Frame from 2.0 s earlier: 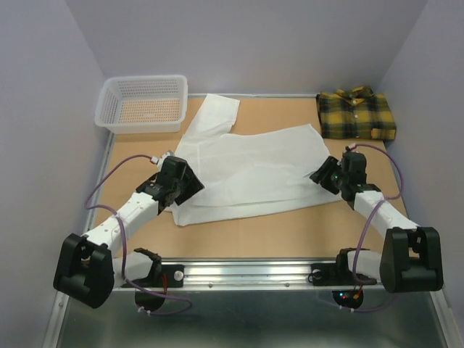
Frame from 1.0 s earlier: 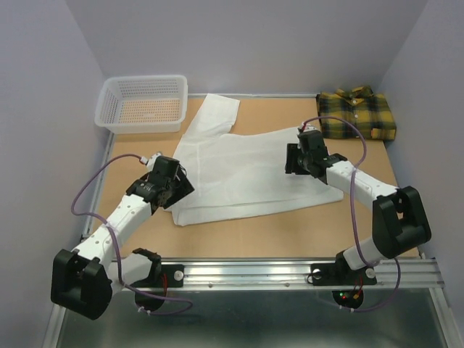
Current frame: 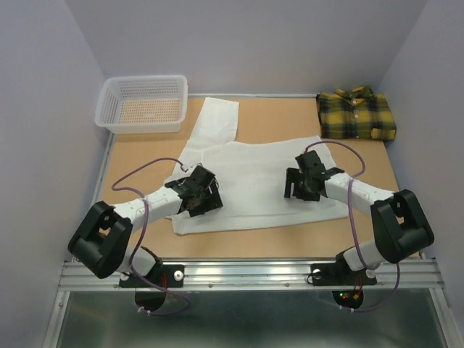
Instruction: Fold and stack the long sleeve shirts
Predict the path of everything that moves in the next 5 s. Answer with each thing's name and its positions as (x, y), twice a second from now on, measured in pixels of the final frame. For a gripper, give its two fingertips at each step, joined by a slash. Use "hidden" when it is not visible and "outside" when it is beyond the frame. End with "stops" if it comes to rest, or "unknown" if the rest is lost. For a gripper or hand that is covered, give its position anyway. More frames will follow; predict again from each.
white long sleeve shirt: (252, 180) (250, 187) (248, 194) stops
robot's left gripper: (203, 212)/(220, 206) (191, 210)/(212, 204) (168, 158)/(186, 153) (177, 156)/(193, 153) (178, 160)/(191, 159) (182, 159)/(186, 159) (187, 159)/(193, 159) (190, 159)/(190, 159) stops
robot's right gripper: (285, 198)/(303, 200) (290, 211)/(309, 214) (304, 158)/(314, 161) (305, 152)/(314, 154) (304, 151)/(313, 153) (306, 149)/(314, 151) (311, 147)/(320, 149) (318, 147)/(327, 148) (321, 147)/(329, 148) (316, 151)/(323, 151) (319, 151)/(319, 151)

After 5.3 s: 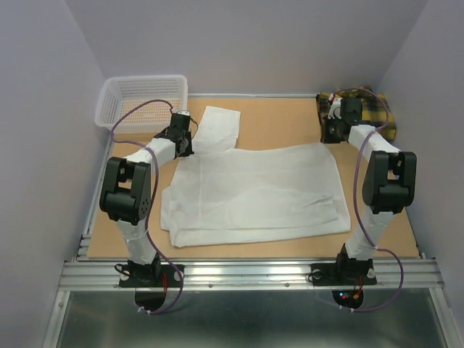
white long sleeve shirt: (249, 189) (247, 187) (244, 194) (241, 197) (241, 197) (241, 197) (241, 197) (241, 197) (241, 198) (245, 202) (246, 203)
robot's left gripper: (184, 153)/(184, 153) (179, 155)/(179, 155) (178, 175)/(178, 175) (176, 184)/(176, 184) (166, 180)/(184, 174) (171, 160)/(193, 154) (180, 148)/(199, 142) (187, 148)/(200, 145) (197, 148)/(197, 148) (215, 167)/(215, 167) (203, 217)/(223, 218)
robot's right gripper: (322, 140)/(322, 140) (327, 144)/(327, 144) (326, 163)/(326, 163) (326, 168)/(330, 170) (303, 153)/(311, 155) (291, 171)/(300, 173) (290, 155)/(308, 157) (289, 158)/(306, 159) stops

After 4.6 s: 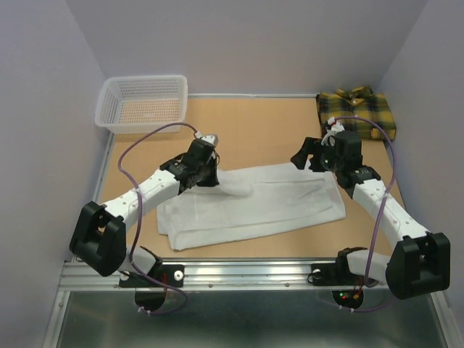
white long sleeve shirt: (246, 203) (246, 204) (246, 204) (245, 200) (243, 194) stops
robot's left gripper: (217, 182)/(217, 182) (200, 216)/(222, 216) (181, 182)/(202, 175) (178, 177)/(195, 167) (168, 168)/(188, 158) (156, 173)/(178, 166) (154, 173)/(177, 166) (152, 171)/(174, 163) (149, 169)/(172, 161) (148, 175)/(170, 166) (145, 177)/(168, 167)
robot's right gripper: (290, 159)/(307, 159) (288, 163)/(305, 164) (284, 173)/(300, 175) (282, 165)/(298, 167) (247, 158)/(261, 152) (219, 184)/(230, 175) (214, 199)/(222, 189) (223, 242)/(228, 229) (233, 235)/(240, 219) (205, 199)/(212, 186) (202, 205)/(206, 194)

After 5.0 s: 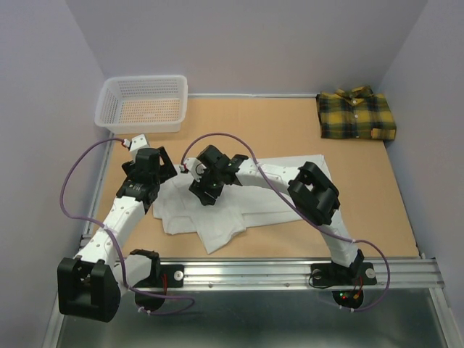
robot's left gripper: (145, 177)/(168, 167) (145, 177)/(168, 168) (146, 178)/(168, 168) (146, 178)/(168, 168) (148, 176)/(170, 167) (156, 173)/(178, 166) (160, 175)/(182, 168) (160, 175)/(182, 169) (161, 176)/(183, 170) (164, 178)/(185, 172) (170, 179)/(191, 173)
robot's right gripper: (202, 205)/(206, 194) (204, 207)/(206, 201) (208, 208)/(209, 203) (209, 203)/(209, 203) (207, 170)/(207, 170) (262, 148)/(262, 148) (289, 160)/(289, 160) (304, 173)/(304, 173) (309, 175)/(309, 175) (311, 166)/(311, 166) (309, 163)/(309, 163)

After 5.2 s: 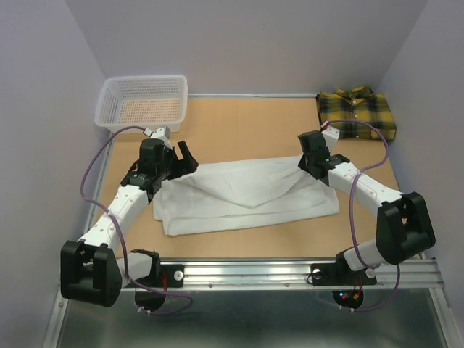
white long sleeve shirt: (244, 194) (244, 194) (243, 195) (243, 195) (243, 196) (243, 196) (243, 197) (243, 198) (243, 198) (246, 191) (259, 186)
robot's left gripper: (177, 169)/(197, 163) (204, 177)/(217, 170) (188, 191)/(200, 182) (185, 169)/(199, 160) (188, 178)/(198, 170) (185, 185)/(193, 177) (184, 184)/(192, 177) (175, 181)/(190, 168) (191, 192)/(211, 183) (202, 182)/(221, 177) (225, 150)/(244, 149)
robot's right gripper: (308, 162)/(308, 162) (307, 169)/(307, 169) (306, 171)/(308, 172) (273, 156)/(288, 157) (206, 193)/(215, 189) (207, 207)/(214, 206) (229, 214)/(235, 213) (243, 205)/(253, 200) (264, 184)/(285, 175) (268, 197)/(288, 190) (262, 208)/(283, 206)

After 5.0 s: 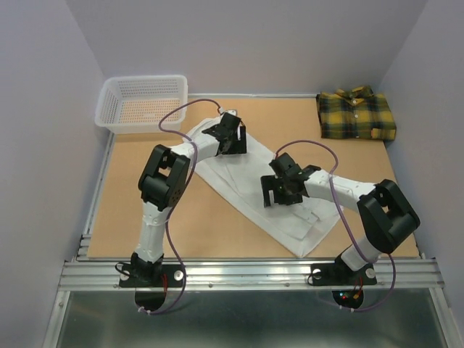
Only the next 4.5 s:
white long sleeve shirt: (259, 186) (257, 181) (256, 177) (256, 177) (256, 175) (252, 168) stops
robot's left gripper: (223, 151)/(242, 151) (242, 132)/(260, 135) (222, 121)/(241, 122) (222, 115)/(244, 112) (228, 176)/(249, 175) (226, 163)/(246, 162) (206, 192)/(227, 188) (209, 224)/(226, 217) (223, 227)/(234, 223) (229, 228)/(229, 228)
robot's right gripper: (263, 207)/(284, 205) (245, 207)/(265, 207) (242, 198)/(263, 199) (264, 184)/(278, 184) (270, 204)/(280, 205) (257, 201)/(269, 203) (277, 179)/(298, 188) (284, 212)/(300, 219) (280, 218)/(290, 222) (286, 223)/(286, 223)

